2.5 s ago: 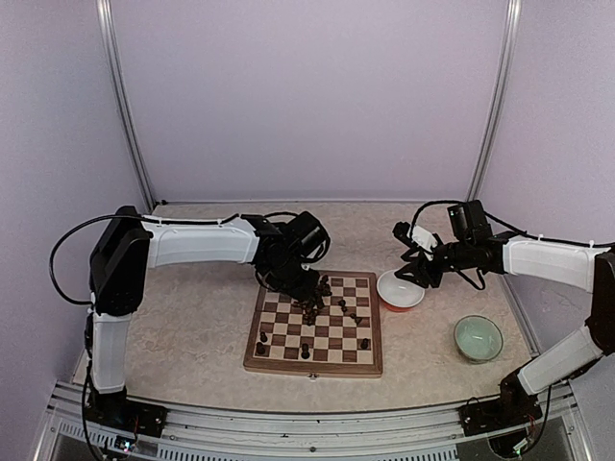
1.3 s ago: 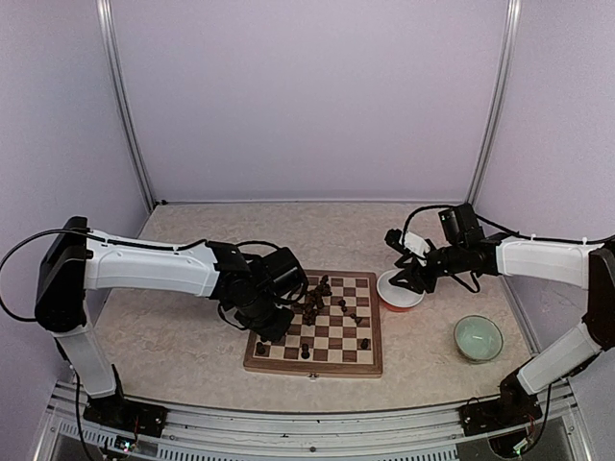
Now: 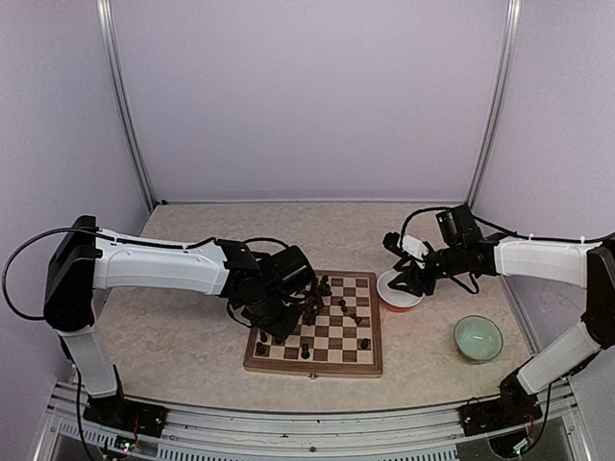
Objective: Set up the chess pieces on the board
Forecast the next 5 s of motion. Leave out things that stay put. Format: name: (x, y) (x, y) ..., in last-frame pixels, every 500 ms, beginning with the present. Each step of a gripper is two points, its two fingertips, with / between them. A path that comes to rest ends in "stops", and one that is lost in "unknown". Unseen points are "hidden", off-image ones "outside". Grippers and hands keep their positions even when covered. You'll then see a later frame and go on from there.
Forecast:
dark chess rook: (299, 304) (299, 304) (299, 304) (299, 304) (300, 305) (302, 304) (302, 302) (299, 299) (299, 294) (301, 292) (305, 289)
robot's left gripper: (277, 326)/(289, 332) (275, 291)/(293, 297) (243, 266)/(267, 267) (237, 270)/(261, 270) (236, 271)/(261, 271) (238, 274)/(263, 274) (240, 280)/(264, 278) (260, 285)/(274, 280) (286, 294)/(294, 289) (294, 293)/(299, 289) (299, 290)/(301, 287)
robot's right gripper: (389, 286)/(395, 269) (380, 281)/(385, 266) (315, 285)/(317, 276) (301, 299)/(303, 288) (301, 308)/(304, 297) (303, 310)/(306, 300) (300, 304)/(301, 300) (296, 297)/(297, 293) (296, 294)/(296, 290) (300, 297)/(300, 293) (303, 295)/(303, 291)

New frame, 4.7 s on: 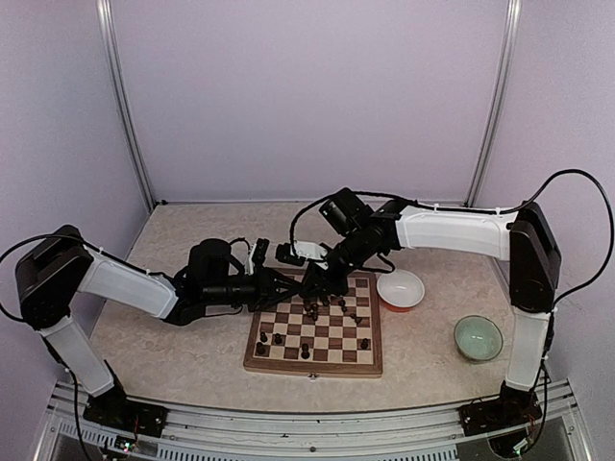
dark chess rook: (303, 292) (306, 287) (324, 281) (359, 309) (366, 343) hidden hidden hidden hidden (362, 353) (362, 353)
robot's left gripper: (297, 290)/(301, 287) (300, 288)/(302, 286) (314, 273)/(316, 272) (357, 303)/(361, 304) (366, 335)/(369, 338) (364, 351)/(368, 354) (365, 351)/(369, 354) (363, 348)/(369, 352) (362, 347)/(373, 355) (305, 283)/(324, 289) (296, 281)/(315, 285)
robot's right gripper: (301, 296)/(301, 292) (303, 296)/(303, 289) (336, 269)/(337, 254) (402, 246)/(408, 234) (403, 248)/(409, 235) (402, 249)/(408, 236) (402, 250)/(407, 237) (401, 251)/(407, 239) (401, 252)/(406, 239) (383, 266)/(387, 254) (353, 312)/(356, 297)

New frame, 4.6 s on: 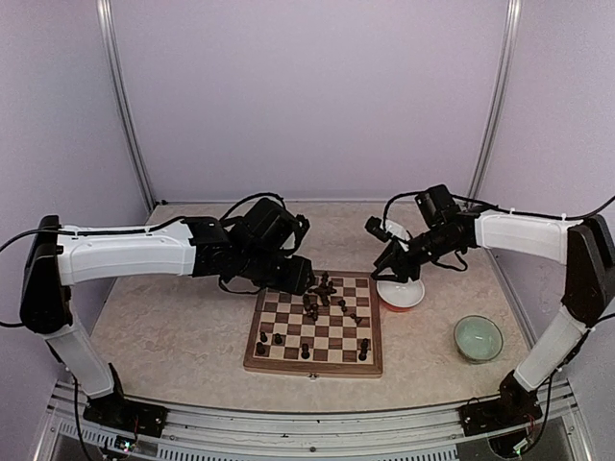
dark chess pawn: (356, 318) (356, 318) (356, 317) (355, 311) (350, 295) (348, 286) (353, 284) (361, 283) hidden hidden hidden
robot's left gripper: (296, 279)/(315, 283) (296, 281)/(315, 284) (295, 280)/(314, 283) (294, 278)/(312, 280) (319, 277)/(333, 275) (343, 283)/(350, 280) (348, 284)/(350, 283) (354, 302)/(357, 303) (346, 329)/(349, 331) (352, 338)/(355, 341) (350, 341)/(354, 343)
robot's right gripper: (373, 277)/(376, 266) (352, 317)/(356, 302) (356, 321)/(360, 307) (356, 317)/(357, 312) (352, 293)/(353, 288) (350, 289)/(350, 284) (352, 293)/(353, 279) (400, 254)/(409, 234) (404, 265)/(413, 245) stops

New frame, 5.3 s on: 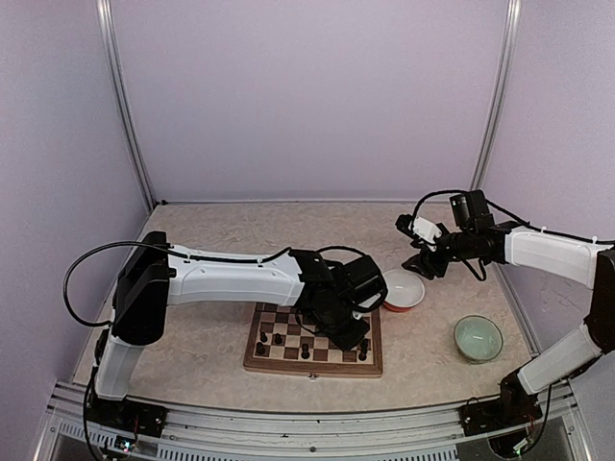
dark chess pawn: hidden hidden (343, 305) (342, 306) (338, 306) (334, 308) (332, 309) (332, 309) (333, 304) (336, 279) (335, 272)
robot's left gripper: (346, 339)/(355, 346) (341, 329)/(355, 341) (296, 263)/(319, 268) (289, 269)/(313, 273) (277, 267)/(301, 270) (279, 267)/(303, 269) (283, 271)/(307, 274) (285, 274)/(309, 277) (286, 274)/(309, 277) (289, 285)/(311, 287) (308, 271)/(318, 268)
robot's right gripper: (403, 266)/(413, 245) (400, 268)/(408, 250) (362, 290)/(366, 276) (354, 299)/(356, 283) (346, 304)/(345, 289) (337, 313)/(333, 298) (333, 316)/(329, 301) (338, 315)/(336, 305) (341, 314)/(340, 309) (339, 291)/(338, 286) (340, 275)/(340, 271)

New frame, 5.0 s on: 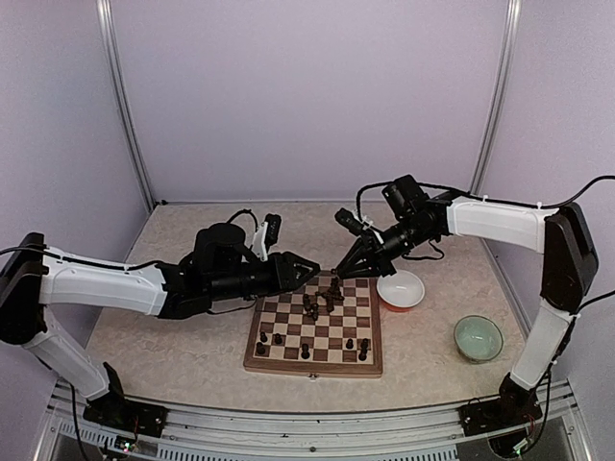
robot's left gripper: (308, 271)/(318, 268) (328, 277)/(334, 274) (333, 279)/(338, 276) (334, 276)/(337, 274) (339, 268)/(342, 267) (348, 293)/(352, 295) (337, 332)/(340, 334) (334, 339)/(337, 341) (331, 340)/(339, 346) (312, 316)/(332, 330) (259, 258)/(298, 275)
robot's right gripper: (340, 275)/(340, 271) (340, 274)/(339, 271) (339, 276)/(338, 272) (338, 280)/(337, 276) (360, 267)/(358, 254) (400, 220)/(414, 199) (415, 222)/(438, 202) (415, 222)/(436, 201) (413, 223)/(434, 202) (409, 230)/(422, 211) (367, 265)/(371, 254)

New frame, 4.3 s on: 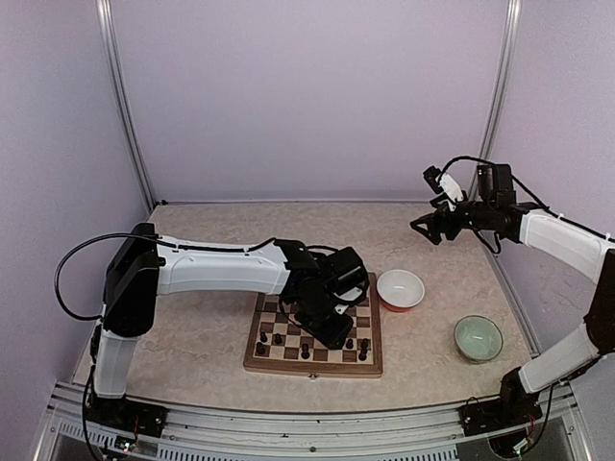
tall dark chess piece: hidden hidden hidden (307, 304) (307, 304) (307, 304) (307, 304) (307, 306) (301, 310) (296, 312) (298, 305)
small dark chess piece: hidden hidden hidden (315, 313) (315, 313) (315, 313) (315, 313) (313, 314) (304, 319) (297, 322) (302, 316)
robot's left gripper: (328, 338)/(341, 347) (288, 272)/(311, 283) (247, 238)/(282, 242) (286, 271)/(312, 272) (292, 274)/(315, 273) (293, 274)/(314, 272) (260, 282)/(282, 278) (251, 289)/(272, 285) (252, 289)/(273, 284) (250, 290)/(271, 285) (259, 286)/(279, 280)
robot's right gripper: (413, 224)/(433, 204) (391, 244)/(398, 231) (346, 285)/(347, 274) (346, 294)/(347, 285) (343, 301)/(343, 294) (338, 296)/(339, 285) (315, 287)/(315, 275) (312, 303)/(311, 289) (305, 313)/(301, 295) (304, 314)/(302, 307) (316, 306)/(316, 304)

